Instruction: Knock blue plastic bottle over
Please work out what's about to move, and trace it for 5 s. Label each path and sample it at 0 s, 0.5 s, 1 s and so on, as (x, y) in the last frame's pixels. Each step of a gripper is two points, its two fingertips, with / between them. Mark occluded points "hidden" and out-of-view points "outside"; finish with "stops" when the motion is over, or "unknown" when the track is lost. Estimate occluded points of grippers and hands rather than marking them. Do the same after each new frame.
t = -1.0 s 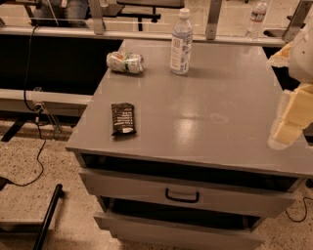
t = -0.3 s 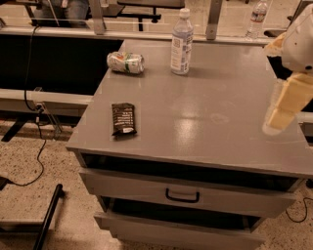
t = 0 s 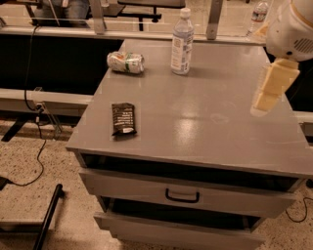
clear blue plastic bottle with white label: (181, 45) (181, 45) (181, 45) (181, 45) (181, 45) (181, 45) (180, 46) (179, 47) (181, 53) (190, 63) (190, 73)
robot gripper with yellow fingers: (256, 113)/(251, 37) (225, 86)/(230, 21) (198, 69)/(208, 17) (188, 64)/(200, 22) (180, 61)/(191, 26) (171, 57)/(179, 32) (168, 55)/(174, 38) (169, 56)/(173, 43) (173, 63)/(175, 50) (184, 74)/(183, 60) (186, 85)/(184, 69)

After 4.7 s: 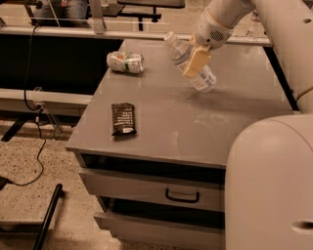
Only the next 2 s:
clear blue plastic bottle with white label: (192, 64) (189, 77) (189, 85) (188, 88) (180, 83)
robot gripper with yellow fingers: (187, 76)/(185, 62) (186, 89)/(183, 73) (184, 99)/(181, 82) (185, 107)/(179, 81) (190, 114)/(176, 63)

